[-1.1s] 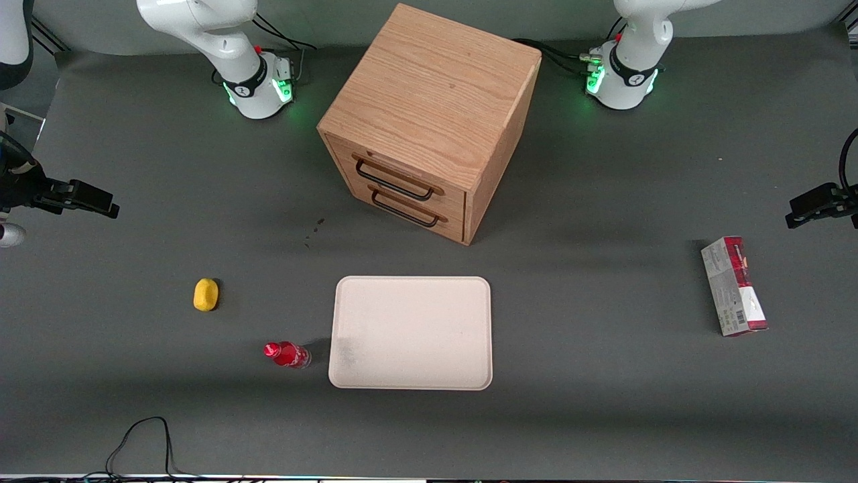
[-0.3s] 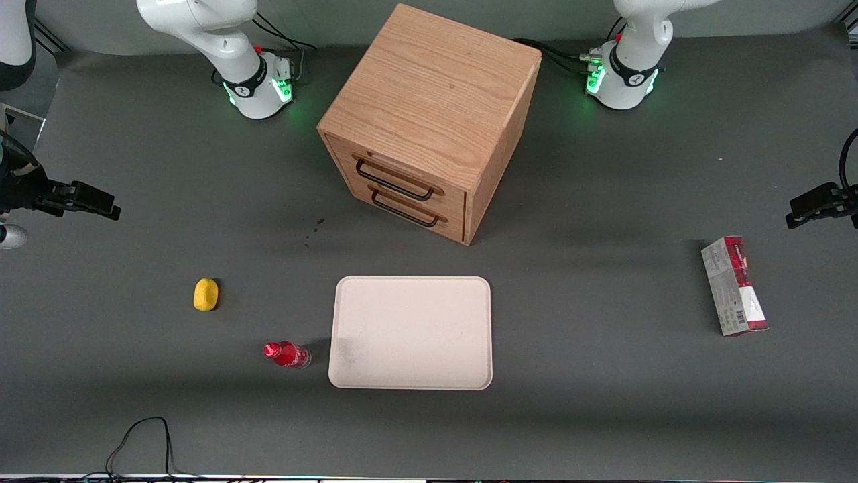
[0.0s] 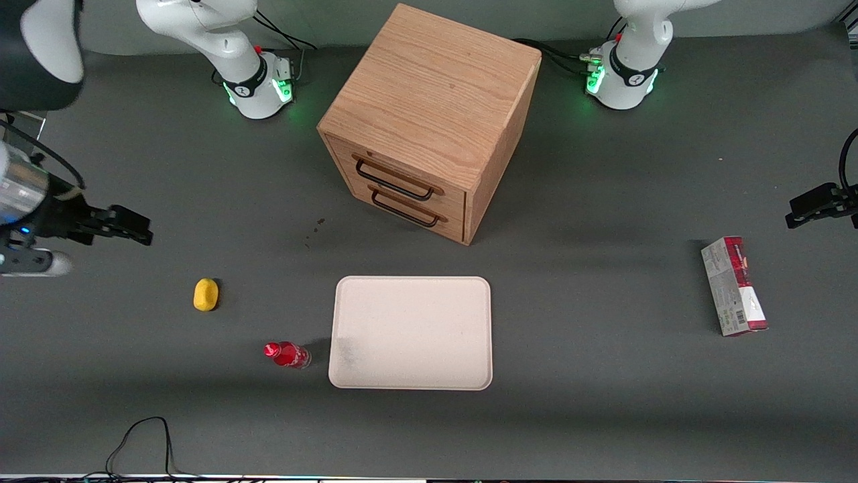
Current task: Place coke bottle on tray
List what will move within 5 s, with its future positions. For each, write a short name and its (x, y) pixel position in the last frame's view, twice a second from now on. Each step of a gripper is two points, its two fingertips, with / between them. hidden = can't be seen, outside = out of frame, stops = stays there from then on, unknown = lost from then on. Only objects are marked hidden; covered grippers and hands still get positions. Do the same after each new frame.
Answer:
red coke bottle: (288, 354) (288, 354) (288, 354) (288, 354) (288, 354) (288, 354) (288, 354) (283, 351) (276, 345) (269, 340) (274, 323)
gripper: (94, 239)/(148, 240) (172, 290)/(225, 284) (193, 327)/(244, 321) (213, 341)/(261, 336) (246, 358)/(288, 353) (250, 359)/(291, 354) (253, 355)/(293, 350) (263, 354)/(288, 350) (269, 353)/(283, 351) (250, 340)/(264, 338) (209, 307)/(226, 305)

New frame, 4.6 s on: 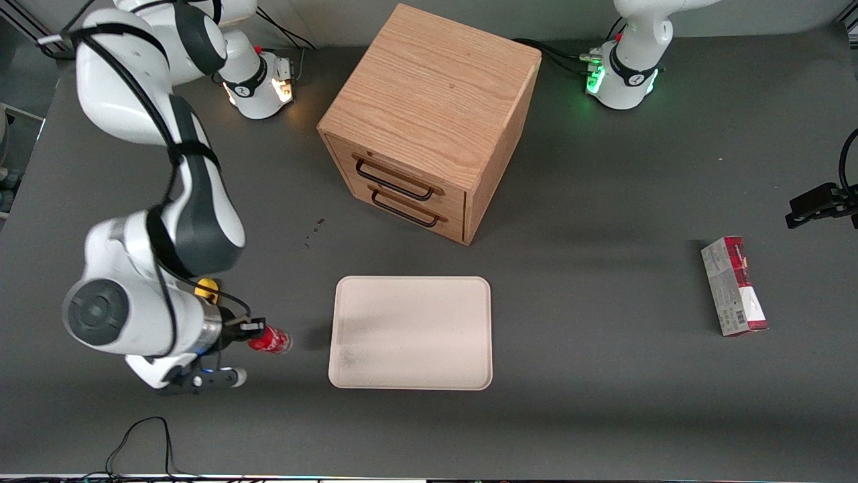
red coke bottle: (268, 339) (274, 321) (281, 302) (306, 309) (333, 340) (345, 350) stops
gripper: (244, 336)/(259, 335) (207, 305)/(224, 302) (229, 291)/(247, 287) (279, 297)/(296, 292) (319, 340)/(333, 336) (328, 347)/(342, 343) (319, 347)/(350, 340) (287, 325)/(332, 315) (202, 259)/(256, 251) (100, 251)/(155, 248) (70, 223)/(123, 223)

